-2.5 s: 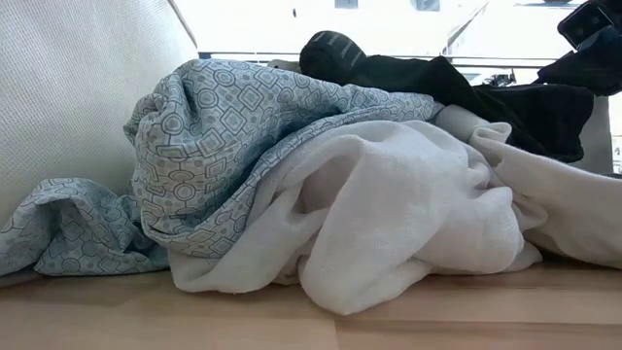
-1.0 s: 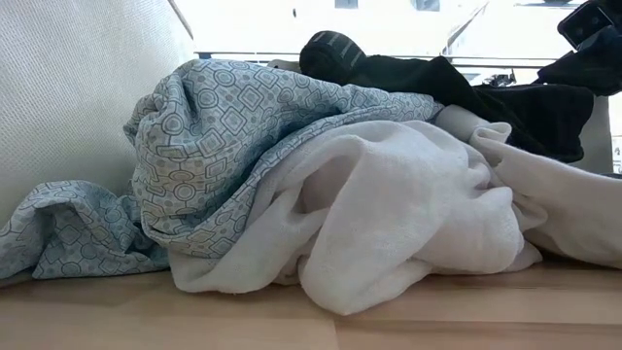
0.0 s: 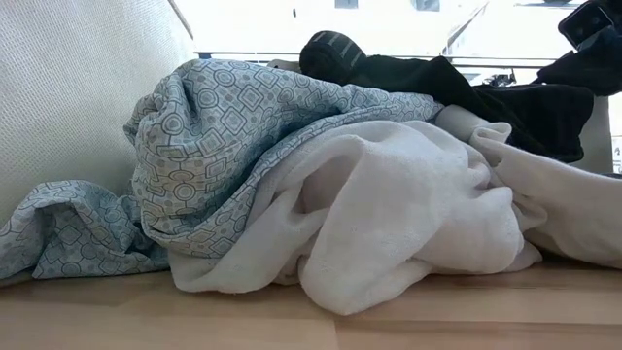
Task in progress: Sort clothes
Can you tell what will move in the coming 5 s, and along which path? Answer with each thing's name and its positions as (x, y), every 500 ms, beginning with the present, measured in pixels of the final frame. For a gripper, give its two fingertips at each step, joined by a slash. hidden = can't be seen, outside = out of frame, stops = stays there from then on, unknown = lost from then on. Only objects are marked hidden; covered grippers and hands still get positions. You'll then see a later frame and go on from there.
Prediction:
black garment with lettered waistband: (453, 95) (453, 95) (453, 95) (453, 95) (457, 99) (461, 103) (379, 50) (368, 38) (375, 36) (358, 41) hidden
right gripper: (533, 86)/(546, 95) outside outside outside outside (442, 102)/(462, 107) outside outside outside outside outside

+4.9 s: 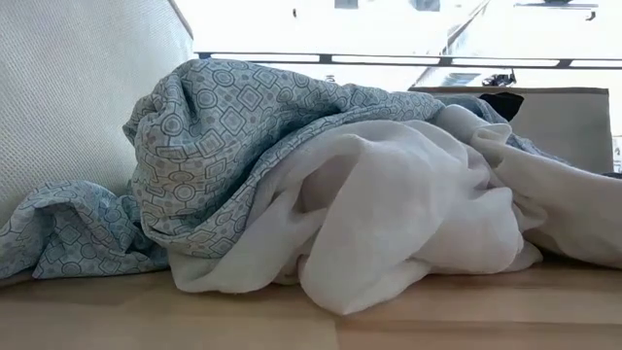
plain black garment: (466, 115) (466, 115) (466, 115) (466, 115) (466, 115) (466, 115) (466, 115) (455, 109) (405, 82) (387, 54) (387, 52)
right gripper: outside outside outside outside outside outside outside (376, 95)/(398, 98) (381, 39)/(398, 43) outside outside

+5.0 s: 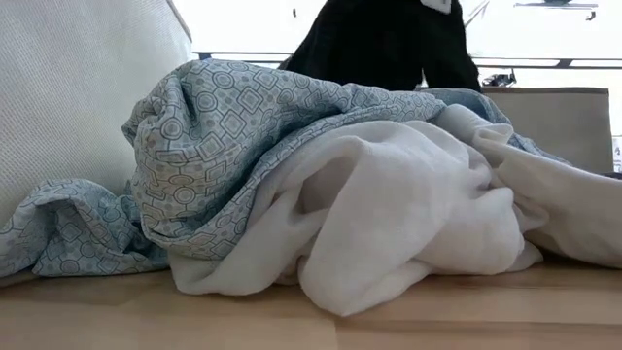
plain black garment: (387, 52) (451, 44) (354, 37) (476, 31) (431, 34) (349, 29) (214, 4) hidden hidden hidden hidden

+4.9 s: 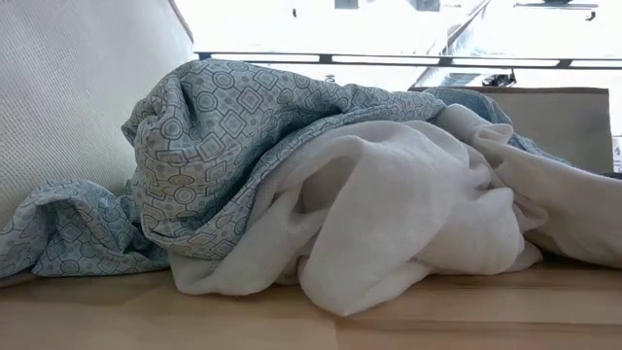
charcoal garment: (614, 181) (614, 181) (614, 181) (614, 181) (602, 186) (528, 76) (412, 35) (354, 37) (375, 30) (370, 26) hidden
light blue patterned cloth: (199, 165) (199, 165) (199, 165) (199, 165) (210, 166) (221, 169) stops
white garment: (398, 208) (398, 208) (398, 208) (398, 208) (407, 208) (419, 206) stops
plain blue garment: (479, 125) (479, 125) (479, 125) (479, 125) (477, 124) (408, 75) (396, 67) (389, 91) stops
off-white fabric bin: (77, 122) (79, 122) (80, 122) (80, 122) (90, 126) stops

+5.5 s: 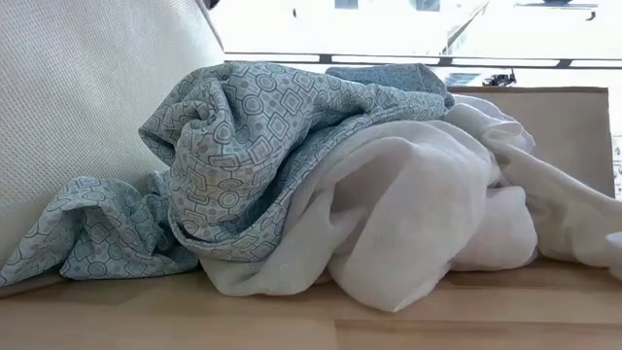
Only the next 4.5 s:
light blue patterned cloth: (224, 169) (224, 169) (235, 169) (281, 167) (280, 168) (280, 168) (267, 171) (260, 173) stops
white garment: (422, 206) (422, 206) (429, 207) (459, 209) stops
plain blue garment: (393, 89) (393, 89) (398, 90) (420, 91) stops
off-white fabric bin: (93, 126) (93, 126) (95, 130) (102, 145) (102, 144) (99, 143) (91, 131) (87, 124) stops

